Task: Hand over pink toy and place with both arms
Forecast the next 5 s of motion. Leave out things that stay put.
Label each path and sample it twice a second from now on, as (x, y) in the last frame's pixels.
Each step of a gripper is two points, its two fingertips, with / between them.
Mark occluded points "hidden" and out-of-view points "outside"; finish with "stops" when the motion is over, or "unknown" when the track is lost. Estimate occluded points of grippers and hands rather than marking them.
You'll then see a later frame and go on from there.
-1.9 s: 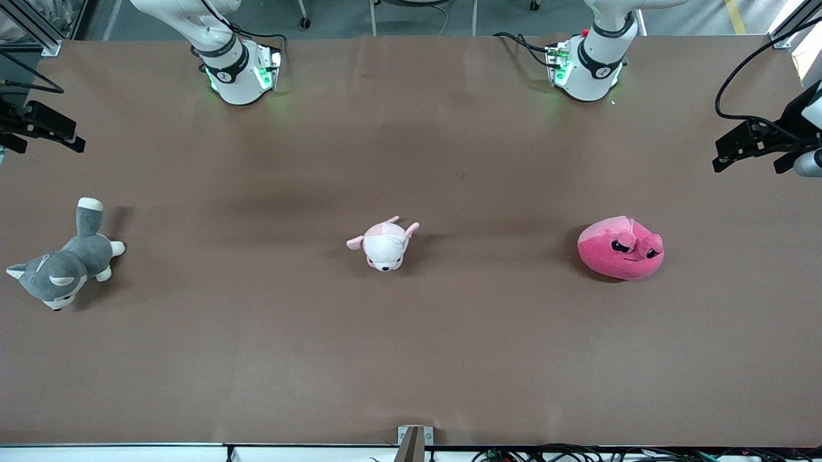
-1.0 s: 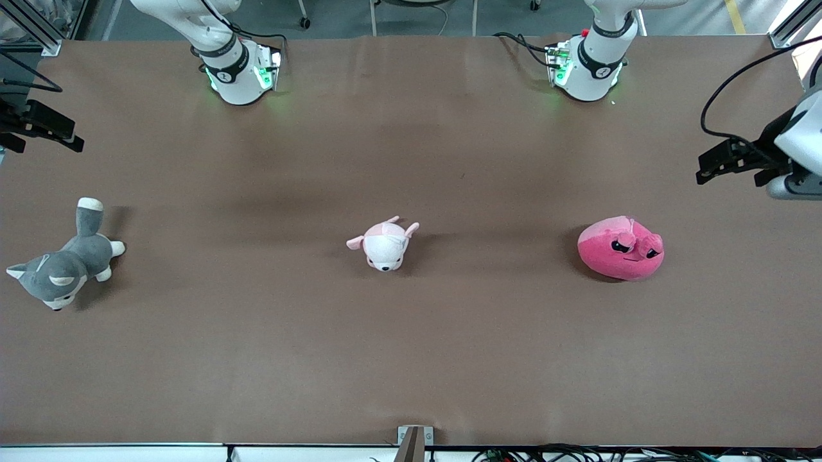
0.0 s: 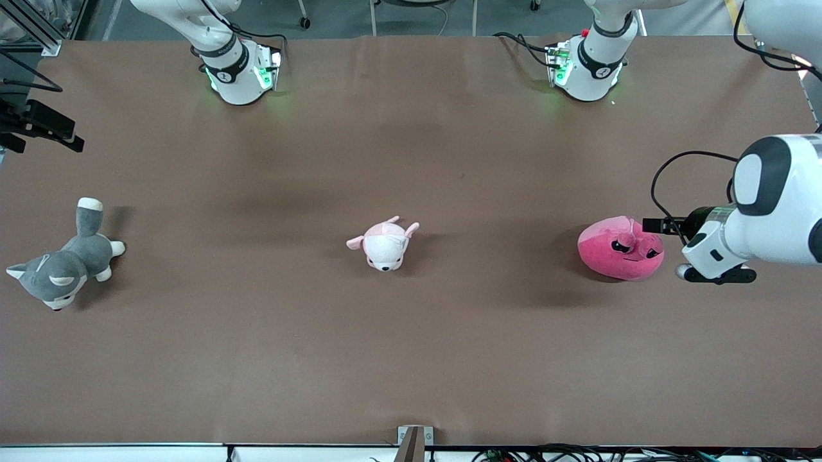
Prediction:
bright pink round plush toy: (620, 249) (620, 249) (621, 249) (627, 254) (634, 260) (567, 216) (480, 176) (413, 149) (399, 149) stops
robot's left gripper: (646, 224)/(687, 225) (643, 233)/(682, 232) (639, 238)/(672, 237) (650, 240)/(657, 240) (665, 240)/(669, 240) (576, 185)/(581, 185) (460, 123)/(464, 122) (405, 105)/(409, 104) (391, 106)/(395, 105) stops
robot's right gripper: (23, 150)/(77, 149) (24, 150)/(78, 149) (26, 150)/(80, 149) (32, 151)/(86, 149) (25, 151)/(81, 149) (38, 181)/(90, 180) (61, 202)/(108, 205) (125, 180)/(164, 202) (229, 157)/(259, 188) (312, 134)/(338, 168) (343, 122)/(367, 155)

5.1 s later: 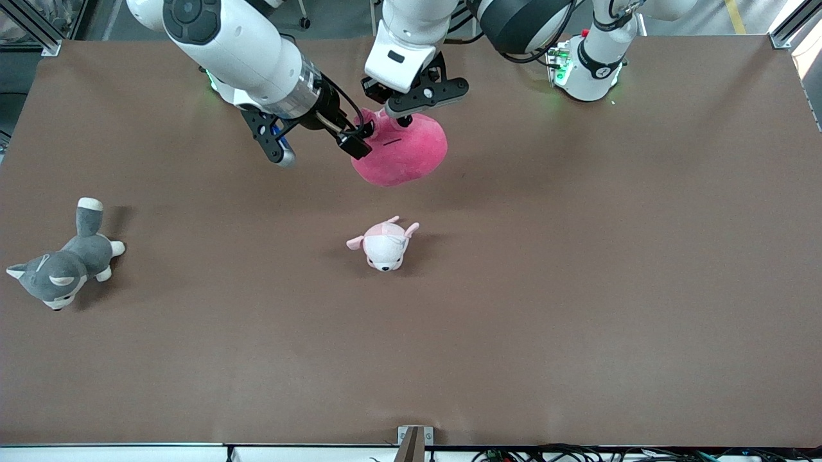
bright pink round plush toy: (399, 149) (398, 149) (399, 148) (401, 146) (399, 148) (359, 165) (240, 198) (218, 228) (235, 240) (235, 245) (230, 248)
robot's left gripper: (390, 106)/(395, 105) (390, 106)/(395, 105) (390, 106)/(395, 105) (390, 106)/(394, 105) (389, 107)/(397, 105) (388, 84)/(430, 74) (454, 55)/(507, 48) (567, 87)/(625, 86) (625, 152)/(680, 156) (639, 172)/(690, 176) (657, 177)/(709, 179)
robot's right gripper: (342, 120)/(366, 152) (350, 111)/(374, 140) (358, 113)/(377, 135) (367, 122)/(371, 126) (365, 123)/(370, 128) (332, 140)/(336, 145) (217, 177)/(221, 182) (179, 211)/(183, 215) (203, 224)/(207, 228) (199, 235)/(214, 248) (131, 257)/(167, 267)

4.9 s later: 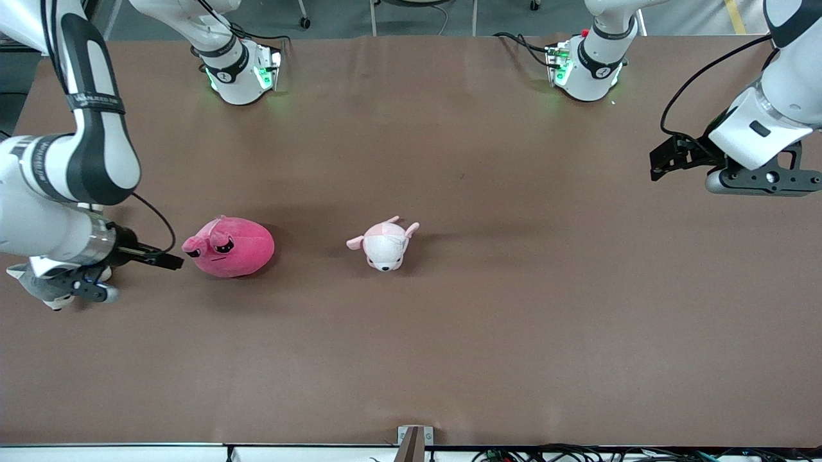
robot's left gripper: (655, 177)/(707, 179) (693, 180)/(748, 180) (704, 184)/(758, 182) (712, 185)/(765, 182) (713, 186)/(767, 183) (710, 186)/(765, 183) (712, 186)/(767, 182) stops
robot's right gripper: (142, 253)/(177, 265) (79, 244)/(124, 251) (57, 224)/(105, 224) (47, 220)/(95, 223) (48, 219)/(97, 222) (51, 198)/(99, 200) (43, 171)/(93, 172) (37, 160)/(88, 160) (32, 146)/(85, 145) stops

